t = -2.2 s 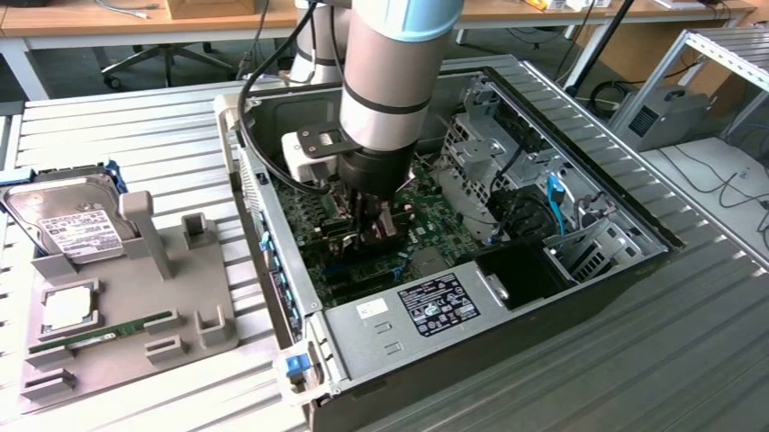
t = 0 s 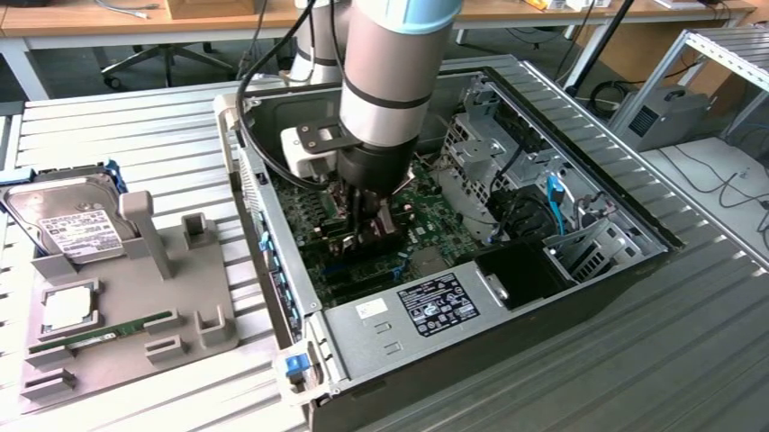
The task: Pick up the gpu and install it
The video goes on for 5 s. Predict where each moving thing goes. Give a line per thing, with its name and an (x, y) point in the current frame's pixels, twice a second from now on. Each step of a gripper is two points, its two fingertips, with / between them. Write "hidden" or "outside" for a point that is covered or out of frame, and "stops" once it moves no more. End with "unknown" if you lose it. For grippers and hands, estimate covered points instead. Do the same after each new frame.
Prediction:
gripper: (354, 226)/(361, 241) (356, 216)/(363, 232) (357, 205)/(365, 221) (359, 195)/(366, 211) (360, 189)/(367, 205) (365, 188)/(373, 204) (372, 187)/(380, 202) (372, 187)/(380, 202) (372, 187)/(380, 202) (373, 188)/(379, 201) (376, 194)/(376, 195)

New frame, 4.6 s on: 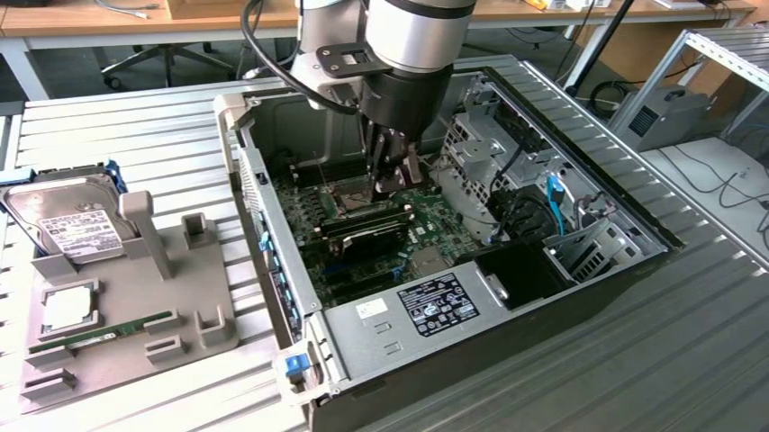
gripper: (374, 190)/(378, 199) (376, 194)/(376, 195) (376, 195)/(376, 195) (374, 201)/(375, 201) (372, 207)/(373, 208) (372, 210)/(372, 211) (369, 209)/(369, 209) (365, 210)/(365, 210) (364, 214)/(364, 214) (362, 220)/(363, 220) (362, 222)/(362, 223)

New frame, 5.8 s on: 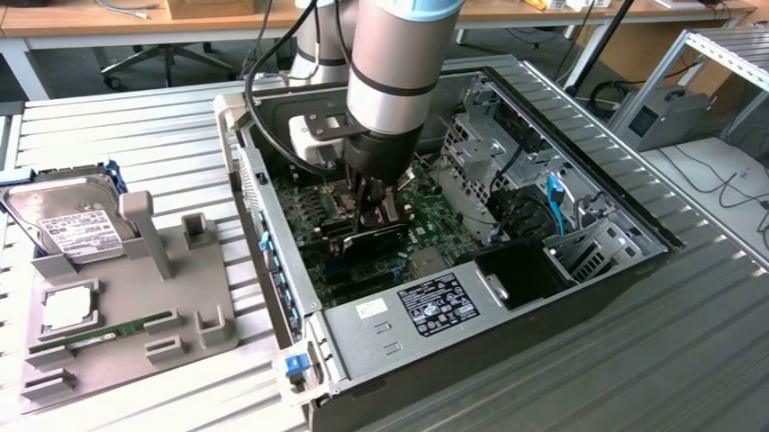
gripper: (361, 224)/(361, 225) (360, 225)/(360, 225) (356, 227)/(356, 227) (356, 227)/(356, 227) (356, 226)/(356, 227) (359, 219)/(359, 219) (364, 215)/(364, 215) (371, 209)/(371, 209) stops

